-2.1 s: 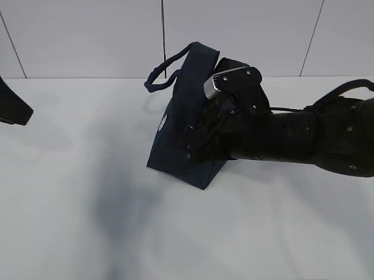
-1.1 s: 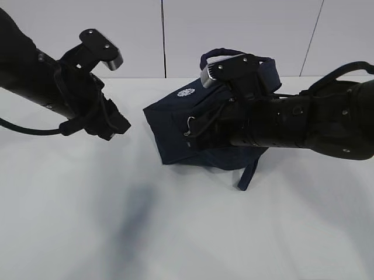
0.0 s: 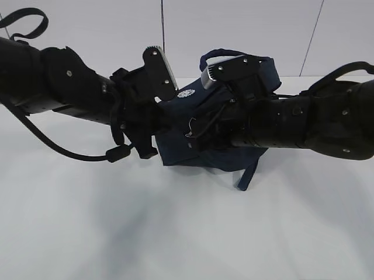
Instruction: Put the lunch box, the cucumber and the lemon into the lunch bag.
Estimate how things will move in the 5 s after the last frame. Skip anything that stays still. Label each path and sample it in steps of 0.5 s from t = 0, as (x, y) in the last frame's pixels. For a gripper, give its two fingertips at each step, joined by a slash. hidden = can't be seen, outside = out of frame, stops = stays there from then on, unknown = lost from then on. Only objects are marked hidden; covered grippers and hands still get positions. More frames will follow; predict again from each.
navy lunch bag: (213, 117) (223, 116) (219, 111) (217, 107) (213, 105) (206, 106) (204, 107) (203, 108) stops
robot's left gripper: (165, 115)/(171, 129) (183, 122)/(184, 125) (184, 123)/(184, 123) (184, 122)/(184, 122) (179, 120)/(179, 120) (173, 134)/(173, 134) (171, 139)/(171, 139) (171, 139)/(171, 139) (164, 136)/(176, 141) (163, 124)/(176, 130) (167, 97)/(187, 107)
robot's right gripper: (195, 128)/(195, 128) (197, 129)/(197, 129) (205, 121)/(205, 121) (208, 96)/(208, 96) (212, 79)/(212, 79) (215, 54)/(215, 54) (215, 54)/(215, 54) (213, 52)/(213, 52) (210, 51)/(210, 51) stops

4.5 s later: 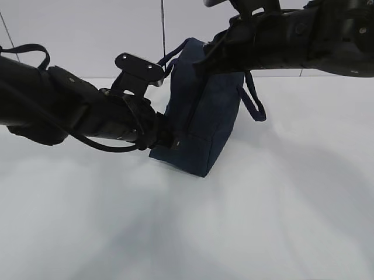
navy lunch bag: (201, 108) (200, 108) (199, 108) (195, 109) (192, 113) (185, 123) (180, 131) (176, 138) (172, 146) stops
robot's left gripper: (163, 125)/(176, 131) (167, 98)/(187, 108) (179, 80)/(195, 89) (189, 87)/(189, 87) (183, 94)/(183, 94) (178, 107)/(178, 107) (168, 117)/(168, 117) (158, 128)/(158, 128) (159, 133)/(160, 133) (149, 109)/(167, 121) (136, 47)/(156, 52)
robot's right gripper: (209, 51)/(209, 51) (209, 50)/(209, 50) (207, 50)/(207, 50) (208, 50)/(208, 50) (224, 45)/(224, 45) (220, 37)/(220, 37) (217, 54)/(217, 54) (216, 54)/(216, 54) (213, 61)/(213, 61) stops

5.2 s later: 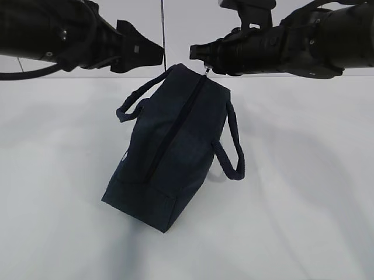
navy lunch bag: (170, 147) (169, 147) (166, 152) (159, 161) (150, 170) (148, 173) (146, 175) stops
robot's left gripper: (146, 50)/(163, 53) (157, 94)/(173, 96) (165, 113)/(166, 113) (161, 136)/(161, 136) (147, 141)/(148, 142) (145, 143)/(145, 144) (144, 144)/(145, 144) (144, 144)/(145, 145) (144, 144)/(145, 145) (144, 144)/(145, 145) (144, 147)/(144, 148)
robot's right gripper: (210, 60)/(210, 60) (209, 60)/(209, 60) (209, 60)/(209, 60) (208, 76)/(208, 76) (204, 91)/(204, 91) (201, 101)/(201, 101) (201, 105)/(201, 105) (203, 106)/(203, 106) (203, 106)/(203, 106) (203, 106)/(204, 106) (196, 94)/(211, 91)

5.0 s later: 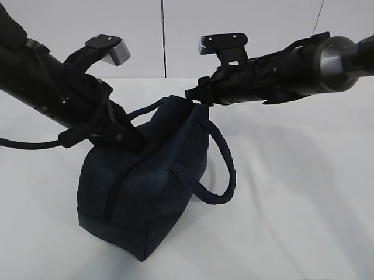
navy lunch bag: (144, 176) (144, 176) (144, 176) (144, 176) (144, 176) (144, 177) (136, 180) (128, 181) (124, 180) stops
robot's left gripper: (144, 147)/(144, 148) (144, 148)/(144, 148) (144, 148)/(144, 148) (144, 148)/(144, 149) (144, 148)/(144, 149) (144, 149)/(144, 149) (132, 157)/(133, 158) (114, 154)/(118, 156) (105, 148)/(120, 154) (98, 140)/(115, 147) (72, 141)/(89, 149)
robot's right gripper: (196, 94)/(211, 91) (197, 74)/(208, 61) (219, 74)/(221, 55) (238, 78)/(240, 59) (270, 84)/(277, 65) (296, 111)/(310, 94) (300, 142)/(320, 131) (304, 154)/(326, 144) (305, 146)/(328, 136) (308, 129)/(333, 120) (334, 103)/(361, 96)

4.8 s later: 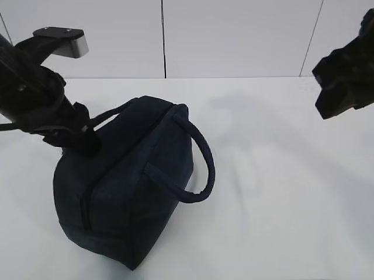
robot's left gripper: (82, 141)/(100, 149) (50, 139)/(69, 149) outside/(8, 162) outside outside stops
robot's right gripper: (323, 112)/(349, 104) (358, 97)/outside outside/(362, 55) outside stops

